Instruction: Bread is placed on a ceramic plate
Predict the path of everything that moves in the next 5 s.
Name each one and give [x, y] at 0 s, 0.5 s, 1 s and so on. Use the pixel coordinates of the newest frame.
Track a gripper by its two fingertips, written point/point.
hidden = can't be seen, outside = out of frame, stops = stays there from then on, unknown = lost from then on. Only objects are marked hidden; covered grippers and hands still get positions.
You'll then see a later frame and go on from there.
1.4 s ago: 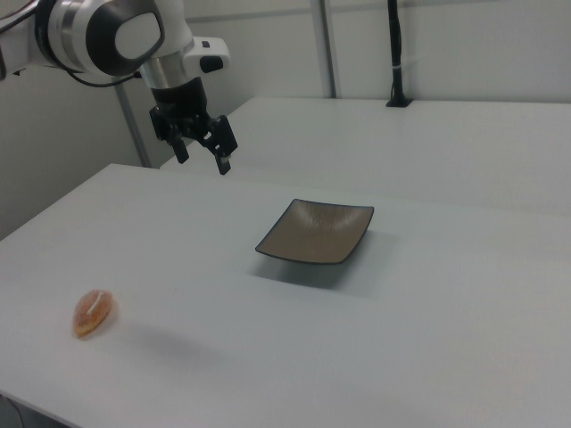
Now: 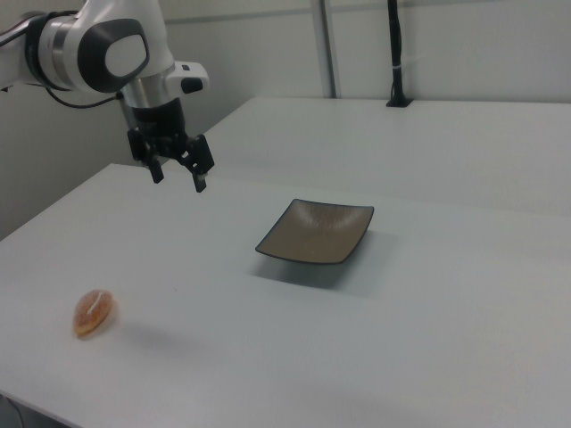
bread roll: [93, 313] [93, 313] [93, 313] [93, 313] [93, 313] [93, 313] [92, 312] [92, 308] [92, 304] [101, 256] [145, 225]
gripper: [202, 190]/[163, 181] [146, 189]/[102, 188] [102, 205]/[56, 207] [101, 250]/[57, 253] [105, 283]/[66, 283] [108, 300]/[70, 298] [109, 310]/[71, 309] [107, 316]/[80, 316] [100, 312]/[92, 312] [108, 265]/[100, 265] [152, 223]/[143, 222]

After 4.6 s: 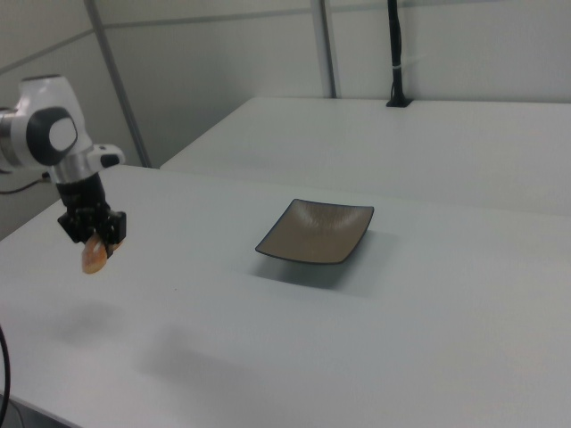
bread roll: [102, 251] [151, 222] [199, 193] [240, 203] [280, 215] [314, 226] [318, 231] stops
gripper: [110, 260]/[102, 259] [157, 221]/[149, 221] [210, 201]/[202, 200] [283, 190]/[275, 189] [318, 215]/[310, 214] [324, 232]/[314, 231] [333, 227]/[299, 225] [322, 192]/[287, 190] [276, 170]/[243, 160] [216, 177]/[186, 164] [201, 186]/[169, 173]

